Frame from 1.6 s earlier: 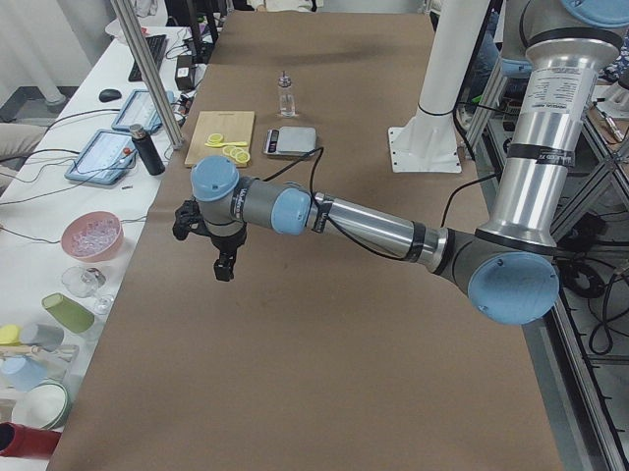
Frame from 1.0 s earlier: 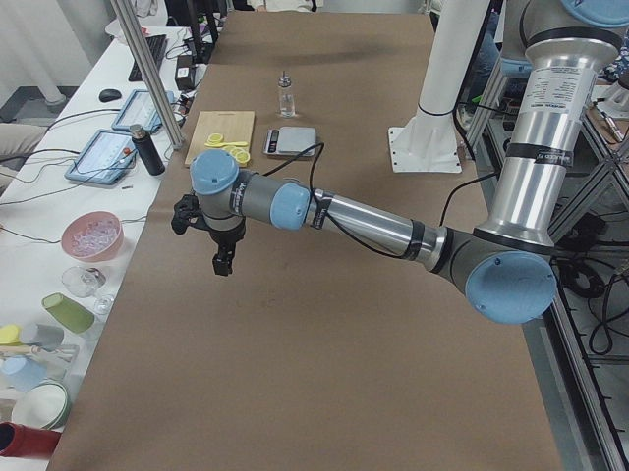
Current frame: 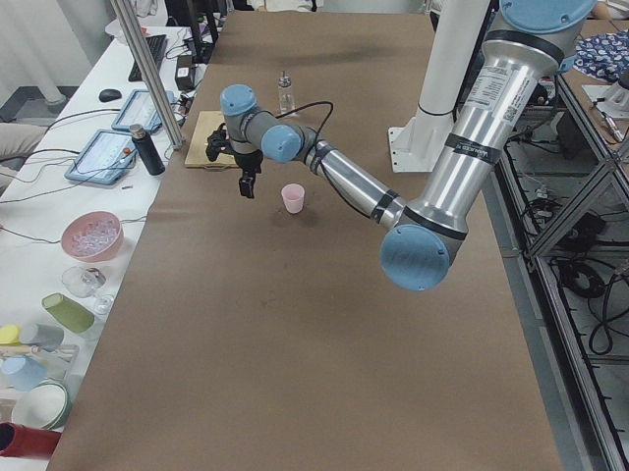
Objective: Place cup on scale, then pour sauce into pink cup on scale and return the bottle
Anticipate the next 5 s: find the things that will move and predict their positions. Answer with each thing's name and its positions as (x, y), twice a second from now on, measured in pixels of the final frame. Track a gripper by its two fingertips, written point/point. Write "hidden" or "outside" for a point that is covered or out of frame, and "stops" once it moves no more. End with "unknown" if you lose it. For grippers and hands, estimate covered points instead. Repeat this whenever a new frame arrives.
pink cup: (293, 198) (293, 198) (293, 198) (293, 198) (292, 197) (291, 195) (290, 188) (289, 166) (296, 144) (302, 126) (299, 127)
robot's left gripper: (250, 199)/(258, 175) (264, 190)/(270, 169) (274, 201)/(281, 180) (281, 208)/(288, 189) (279, 215)/(286, 197) (282, 208)/(286, 200) (286, 196)/(286, 196) (283, 166)/(283, 166) (292, 140)/(292, 140) (301, 134)/(301, 133) (301, 133)/(301, 132)
robot's right gripper: outside outside (312, 4)/outside (312, 10)/(310, 4) (312, 10)/(309, 4) stops

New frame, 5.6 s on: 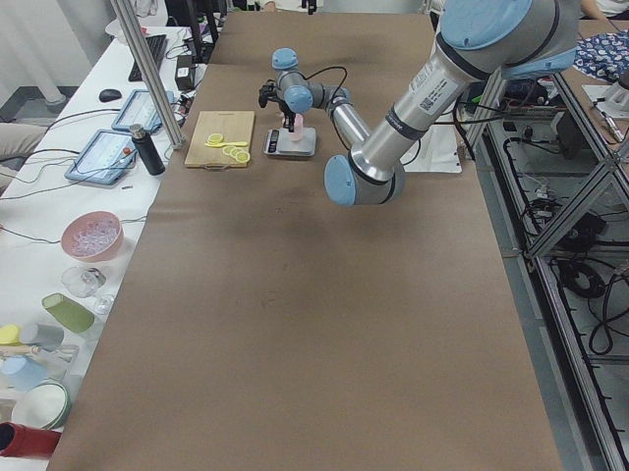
robot's left gripper: (293, 133)/(293, 132) (289, 132)/(289, 131) (288, 135)/(290, 125) (279, 133)/(283, 116) (266, 151)/(272, 132) (255, 177)/(265, 157) (254, 195)/(264, 174) (253, 196)/(263, 175) (255, 201)/(266, 180) (255, 228)/(266, 204) (263, 259)/(275, 233)
robot's right gripper: (311, 17)/(305, 11) (311, 19)/(304, 14) (312, 24)/(303, 19) (314, 33)/(303, 28) (314, 47)/(302, 42) (314, 63)/(301, 57) (311, 72)/(300, 65) (309, 83)/(298, 74) (305, 87)/(297, 79) (302, 91)/(294, 82) (301, 91)/(293, 82)

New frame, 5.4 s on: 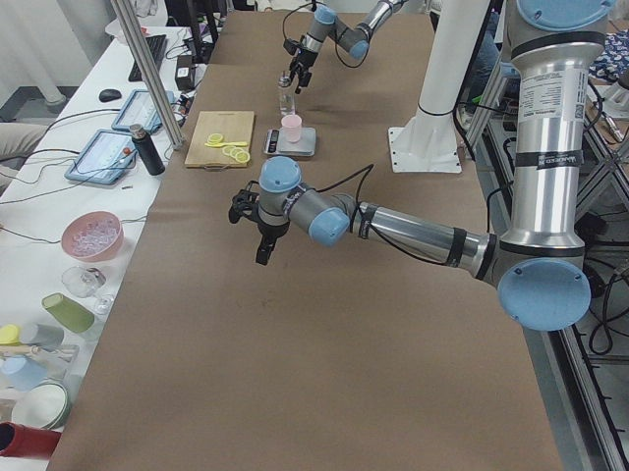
robot's right gripper: (297, 95)/(290, 85) (294, 96)/(288, 86) (295, 97)/(288, 87) (295, 100)/(289, 89) (294, 99)/(287, 88) (292, 99)/(286, 88) (289, 102)/(283, 91) (287, 103)/(281, 92) stops

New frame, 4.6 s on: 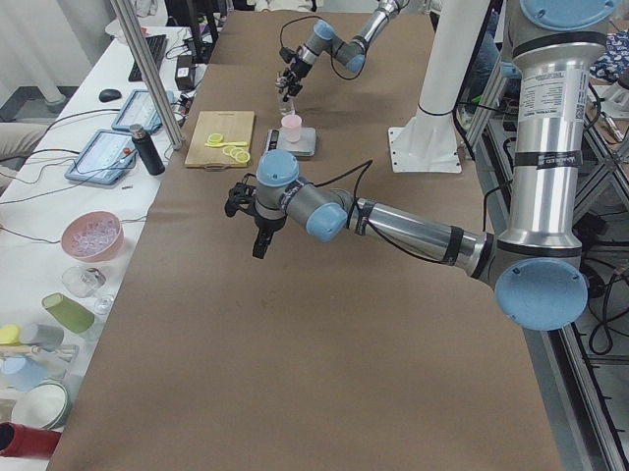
clear glass sauce bottle: (285, 96) (284, 95) (284, 91) (284, 85) (289, 73) (294, 71) (299, 72) (300, 74) (297, 76) stops
robot's left gripper: (261, 255)/(272, 229) (260, 256)/(272, 229) (260, 255)/(272, 229) (261, 255)/(272, 229) (261, 255)/(272, 229) (261, 257)/(272, 231) (255, 277)/(267, 248) (258, 304)/(270, 273) (263, 318)/(275, 286) (266, 332)/(278, 299) (268, 336)/(279, 302)
robot's right gripper: (284, 103)/(279, 95) (284, 103)/(280, 96) (282, 101)/(278, 93) (282, 92)/(278, 83) (287, 80)/(283, 69) (294, 80)/(289, 68) (301, 84)/(294, 71) (302, 84)/(295, 70) (299, 86)/(292, 72) (295, 91)/(287, 77) (294, 87)/(286, 73)

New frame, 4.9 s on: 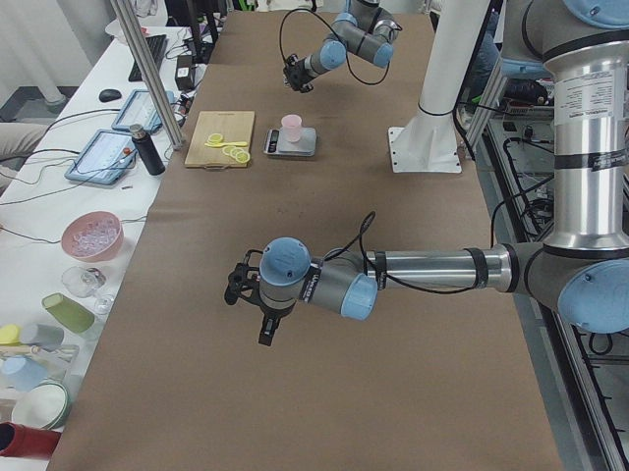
clear glass sauce bottle: (294, 79) (294, 80) (293, 82) (292, 84) (291, 85) (288, 84) (287, 84) (286, 84) (283, 83) (278, 80) (272, 78)
robot's right gripper: (294, 89)/(286, 74) (293, 89)/(285, 75) (295, 92)/(287, 79) (294, 89)/(285, 76) (289, 87)/(281, 73) (285, 84)/(276, 72) (284, 83)/(275, 71) (282, 82)/(274, 70) (281, 81)/(273, 70) (278, 83)/(270, 70) (270, 87)/(263, 72)

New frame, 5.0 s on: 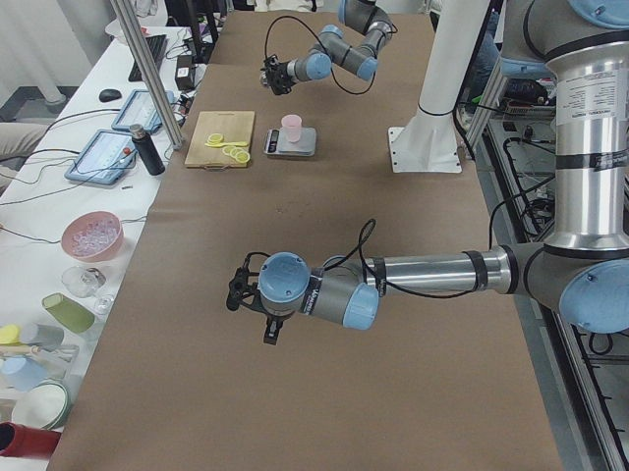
clear glass sauce bottle: (272, 78) (273, 75) (273, 73) (277, 59) (280, 62) (284, 65) (286, 66) (288, 68) stops
robot's left gripper: (273, 332)/(282, 297) (268, 328)/(279, 293) (265, 326)/(276, 291) (264, 324)/(276, 289) (262, 321)/(274, 286) (260, 314)/(273, 280) (259, 310)/(273, 276) stops
robot's right gripper: (270, 87)/(263, 72) (266, 88)/(260, 73) (275, 78)/(269, 65) (276, 68)/(271, 56) (280, 68)/(276, 58) (282, 72)/(279, 63) (285, 73)/(281, 64) (286, 74)/(283, 66) stops

